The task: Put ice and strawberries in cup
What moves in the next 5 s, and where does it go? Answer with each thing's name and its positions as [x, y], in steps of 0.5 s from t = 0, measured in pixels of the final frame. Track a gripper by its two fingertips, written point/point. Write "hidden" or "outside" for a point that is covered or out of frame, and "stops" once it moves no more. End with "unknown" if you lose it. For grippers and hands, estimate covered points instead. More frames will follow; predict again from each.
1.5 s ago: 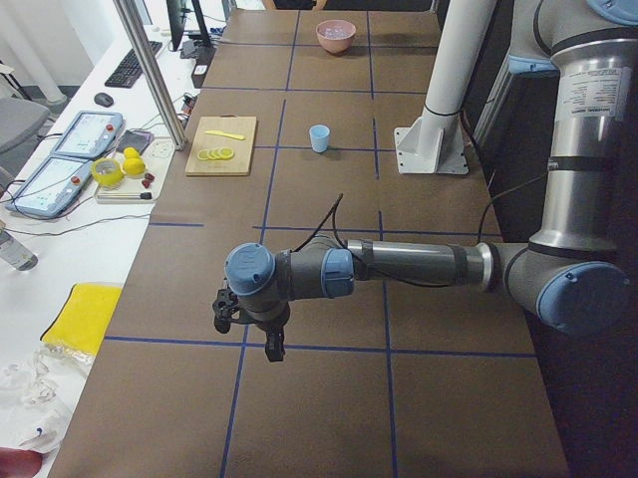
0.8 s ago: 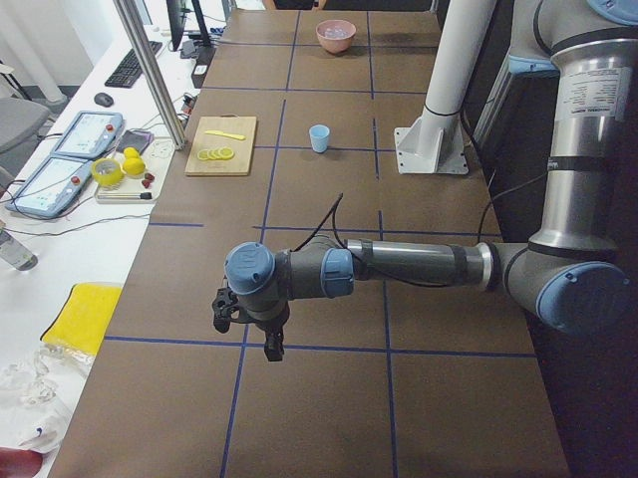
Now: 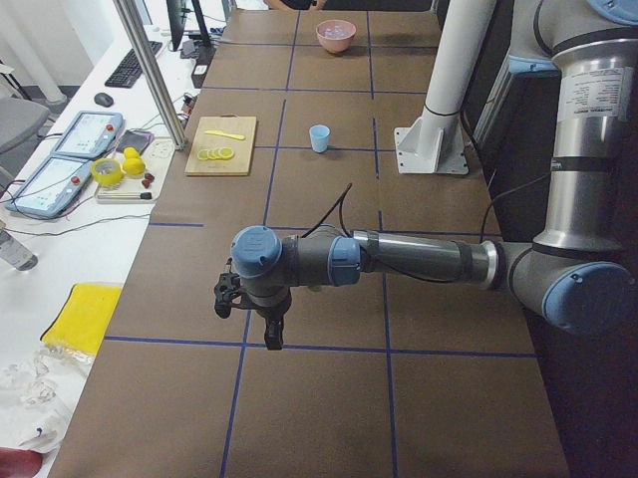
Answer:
robot's right gripper: [311, 2]/outside [315, 6]/outside [321, 15]/[318, 7] [326, 21]/[322, 13] [327, 26]/[322, 18] [328, 29]/[323, 21] [329, 30]/[325, 23] stops

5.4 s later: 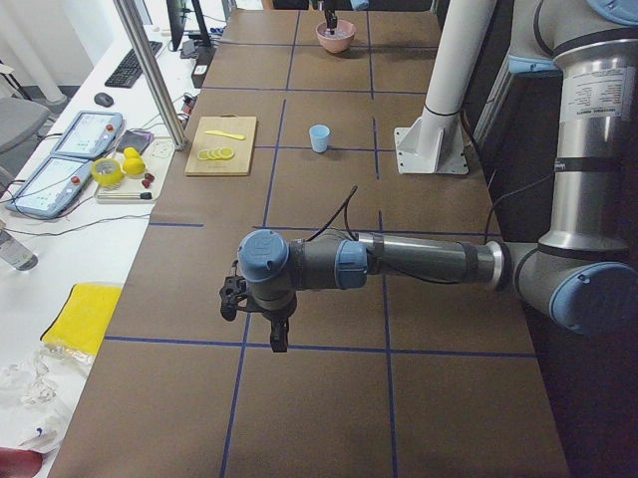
clear ice cube: [331, 35] [331, 35] [325, 25] [318, 14] [308, 18] [296, 29] [304, 61] [309, 83] [312, 103] [316, 122] hidden
robot's right gripper: [330, 31]/[327, 26] [329, 30]/[328, 28] [327, 27]/[325, 25] [322, 14]/[320, 12] [304, 6]/[303, 4] [298, 33]/[298, 31] [307, 65]/[307, 62] [311, 99]/[311, 96] [315, 120]/[315, 116] [320, 125]/[320, 121] [320, 127]/[320, 119]

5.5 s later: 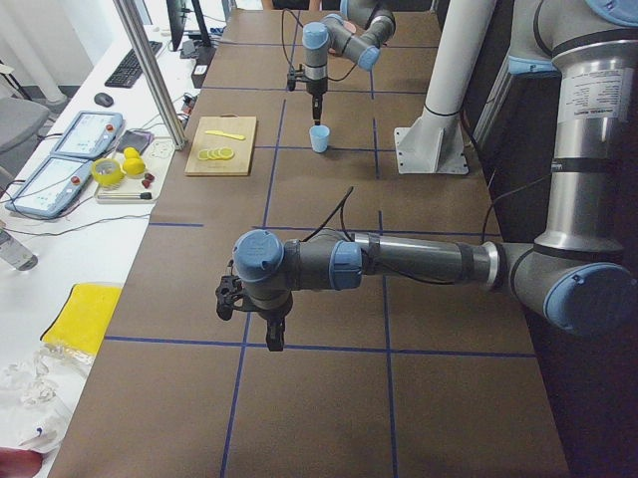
robot's left gripper: [280, 343]/[283, 306] [280, 342]/[282, 305] [279, 340]/[282, 303] [279, 339]/[282, 303] [279, 339]/[282, 302] [278, 337]/[282, 301] [279, 333]/[283, 296] stops
robot's right gripper: [316, 123]/[317, 113] [306, 92]/[307, 80] [310, 63]/[308, 51] [314, 38]/[311, 27] [321, 22]/[317, 13] [325, 12]/[322, 4] [329, 12]/[327, 4] [333, 15]/[330, 10] [336, 22]/[333, 17] stops

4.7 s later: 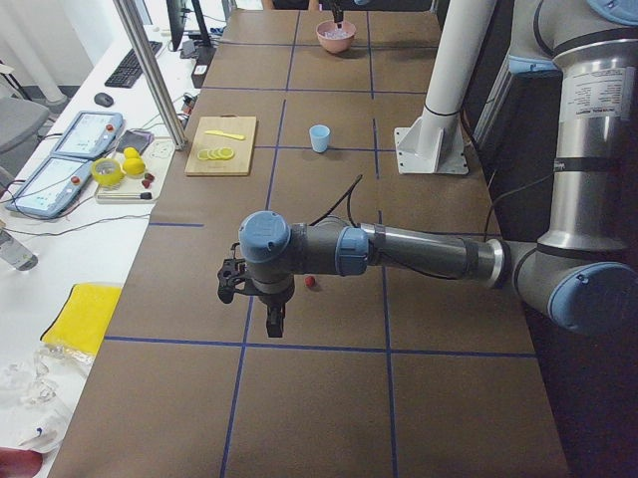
robot's right gripper: [337, 25]/[334, 19] [338, 25]/[335, 20] [337, 25]/[333, 20] [335, 26]/[332, 21] [336, 26]/[332, 21] [337, 26]/[333, 21] [337, 27]/[333, 22] [337, 27]/[333, 23] [335, 27]/[333, 25] [333, 21]/[331, 19] [325, 5]/[324, 3]

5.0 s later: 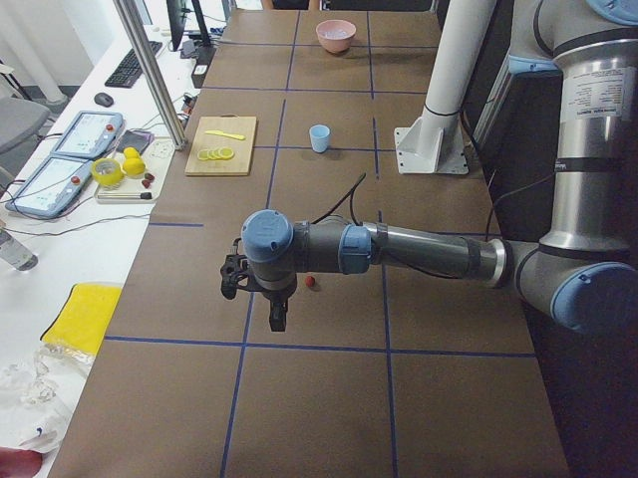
clear ice cube: hidden hidden hidden [304, 72] [308, 99] [312, 128] [316, 130] hidden hidden hidden hidden
robot's right gripper: [326, 5]/[324, 3] [305, 12]/[304, 10] [300, 45]/[299, 43] [304, 79]/[304, 76] [310, 122]/[310, 118] [315, 129]/[315, 125] [316, 128]/[316, 124] [316, 129]/[317, 121] [317, 117]/[318, 103] [314, 76]/[313, 64] [317, 52]/[313, 41]

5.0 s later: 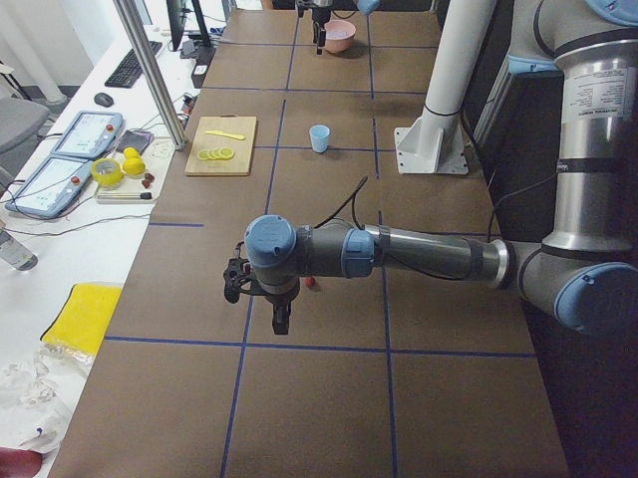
robot's right gripper: [317, 52]/[313, 42] [327, 28]/[322, 19] [333, 18]/[327, 10] [334, 23]/[328, 14] [337, 29]/[332, 21] [340, 33]/[335, 25] [341, 34]/[337, 27] stops

